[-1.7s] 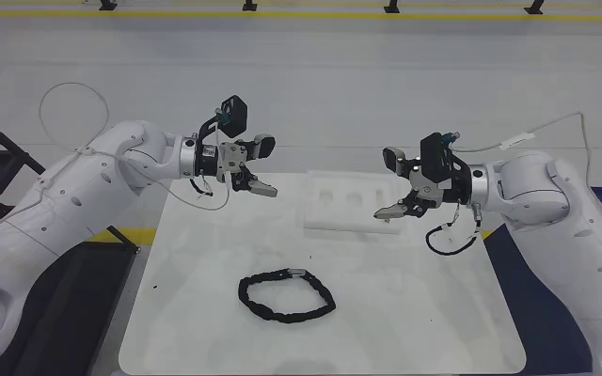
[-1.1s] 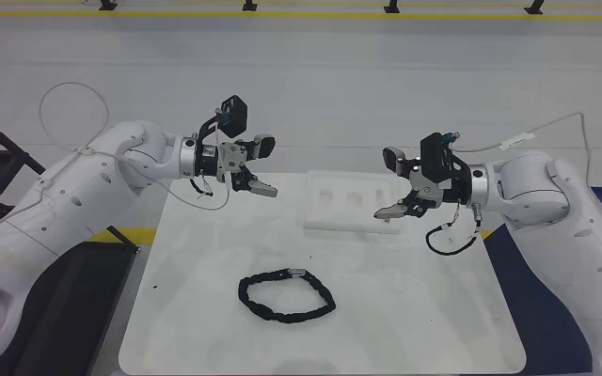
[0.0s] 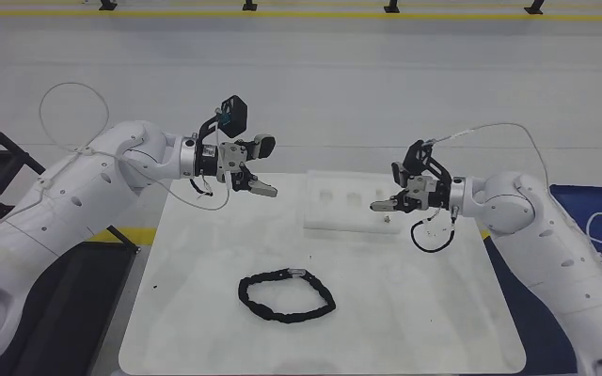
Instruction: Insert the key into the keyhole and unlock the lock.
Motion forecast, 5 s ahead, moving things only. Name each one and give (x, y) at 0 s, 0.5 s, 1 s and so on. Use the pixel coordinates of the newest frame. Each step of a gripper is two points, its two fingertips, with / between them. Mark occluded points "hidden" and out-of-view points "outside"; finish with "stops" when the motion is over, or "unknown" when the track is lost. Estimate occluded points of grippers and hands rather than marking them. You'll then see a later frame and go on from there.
small silver key: (387, 219) (387, 219) (387, 219) (387, 219) (387, 219) (387, 219) (386, 219) (386, 219) (385, 218) (382, 210) (374, 212)
robot's right gripper: (370, 212)/(386, 172) (364, 210)/(387, 186) (361, 219)/(392, 205) (360, 218)/(396, 210) (360, 219)/(396, 210) (359, 225)/(399, 217) (371, 221)/(390, 218) (380, 220)/(385, 219) (384, 220)/(384, 220) (381, 209)/(381, 209) (372, 212)/(373, 212)

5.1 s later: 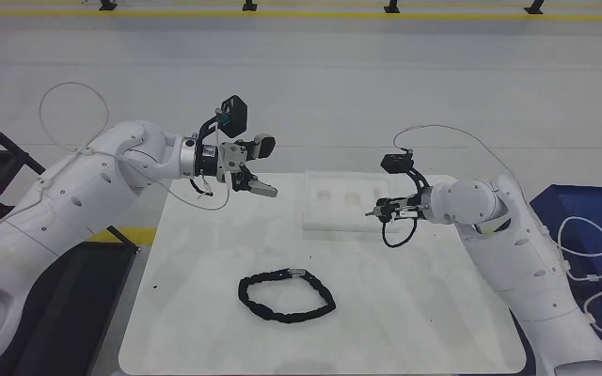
robot's left gripper: (273, 142)/(276, 194) (273, 142)/(276, 194) (273, 142)/(276, 194) (273, 142)/(276, 194) (273, 172)/(275, 220) (280, 206)/(278, 257) (281, 220)/(272, 272) (282, 221)/(273, 273) (290, 238)/(281, 290) (296, 244)/(284, 294) (300, 259)/(293, 286)

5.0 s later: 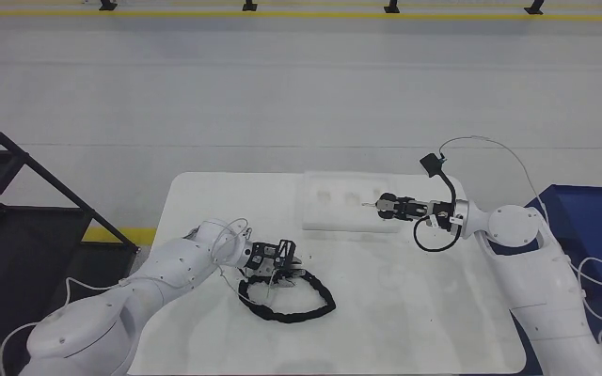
small silver key: (372, 205) (372, 205) (371, 212) (371, 219) (371, 220) (371, 219) (371, 221) (371, 222) stops
black chain lock: (287, 295) (288, 292) (305, 268) (322, 244) (331, 243) (336, 245) (339, 245) stops
robot's left gripper: (300, 259)/(293, 286) (301, 264)/(301, 266) (314, 240)/(314, 242) (336, 222)/(336, 224) (352, 223)/(352, 225) (352, 223)/(352, 225) (353, 215)/(353, 217) (358, 216)/(358, 218) stops
robot's right gripper: (373, 204)/(373, 204) (373, 204)/(373, 204) (372, 204)/(372, 204) (370, 216)/(371, 216) (371, 218)/(371, 218) (370, 220)/(370, 220) (372, 223)/(372, 223) stops

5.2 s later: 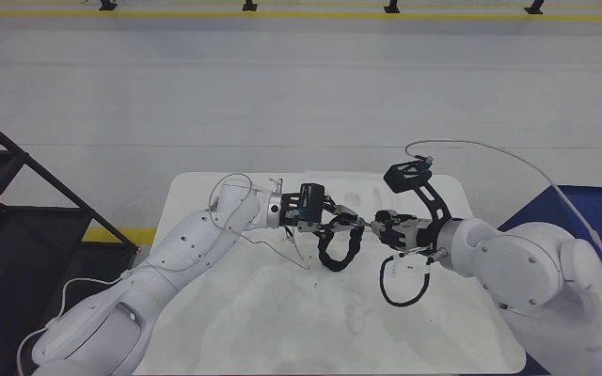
small silver key: (369, 226) (367, 226) (367, 227) (366, 226) (364, 223) (363, 217) (361, 211) (359, 210) stops
black chain lock: (340, 244) (340, 245) (341, 245) (342, 247) (341, 246) (337, 244) (333, 243) (331, 242) (329, 241) stops
robot's left gripper: (358, 218)/(358, 220) (358, 219)/(358, 221) (359, 221)/(358, 223) (360, 223)/(360, 225) (360, 224)/(360, 226) (355, 220)/(355, 222) (349, 212)/(349, 214) (344, 210)/(344, 212) stops
robot's right gripper: (368, 226)/(369, 225) (367, 226)/(368, 226) (367, 226)/(368, 225) (365, 226)/(366, 225) (362, 224)/(363, 224) (340, 233)/(380, 204) (346, 265)/(379, 210) (345, 264)/(373, 207) (348, 268)/(366, 199) (347, 265)/(365, 197) (362, 256)/(369, 188)

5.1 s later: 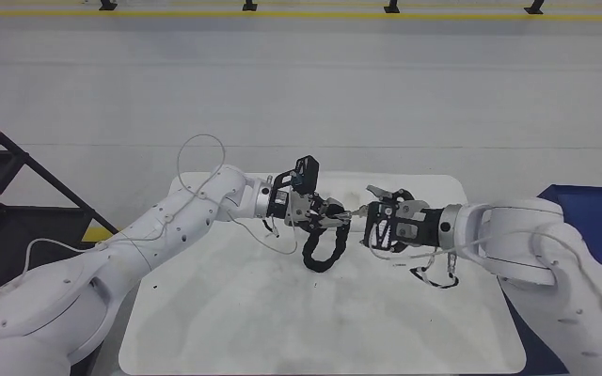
small silver key: (357, 212) (355, 214) (354, 215) (357, 220) (358, 221) (356, 220) (348, 227) (336, 265) (341, 290) (342, 293) (343, 296)
black chain lock: (325, 243) (325, 244) (325, 245) (326, 248) (328, 248) (335, 256) (331, 260) (326, 269) (323, 275) stops
robot's left gripper: (345, 216)/(344, 217) (345, 217)/(345, 219) (346, 219)/(346, 221) (348, 222)/(348, 224) (349, 224)/(349, 226) (350, 224)/(350, 226) (336, 228)/(336, 229) (331, 267)/(331, 269) (332, 264)/(330, 287) (320, 189)/(318, 241) (305, 121)/(308, 180)
robot's right gripper: (361, 250)/(369, 189) (359, 221)/(360, 211) (355, 221)/(357, 212) (355, 223)/(358, 214) (356, 221)/(358, 217) (352, 223)/(353, 222) (350, 248)/(377, 205) (357, 252)/(383, 200) (360, 255)/(379, 201) (376, 228)/(388, 178) (384, 190)/(392, 139)

